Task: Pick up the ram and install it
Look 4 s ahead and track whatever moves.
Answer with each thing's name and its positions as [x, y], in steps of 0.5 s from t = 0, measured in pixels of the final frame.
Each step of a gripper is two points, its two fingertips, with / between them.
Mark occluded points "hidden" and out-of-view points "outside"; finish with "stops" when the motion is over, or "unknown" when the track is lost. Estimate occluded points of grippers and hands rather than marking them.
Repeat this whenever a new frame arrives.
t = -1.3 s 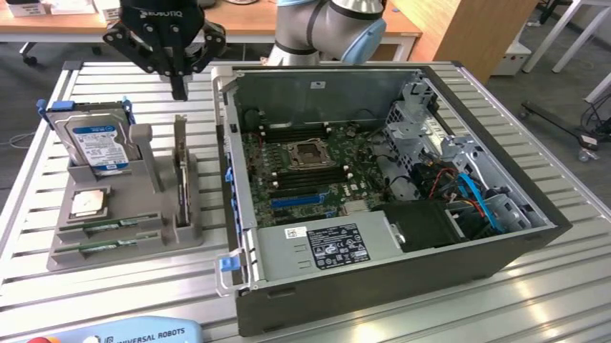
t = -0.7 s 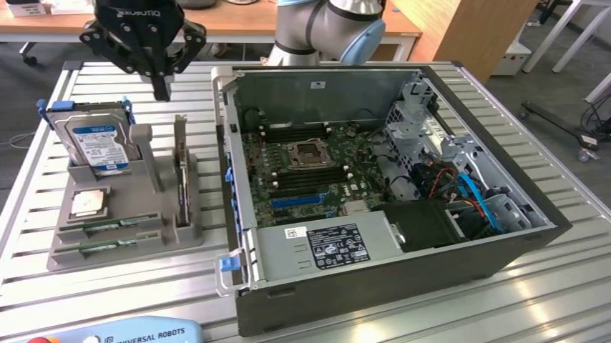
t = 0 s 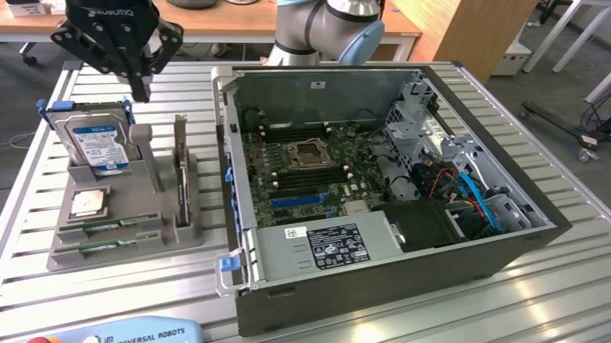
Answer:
gripper: [143, 96]/[143, 96] [130, 97]/[130, 97] [117, 97]/[117, 97] [104, 98]/[104, 98] [93, 98]/[93, 98] [85, 99]/[84, 99] stops

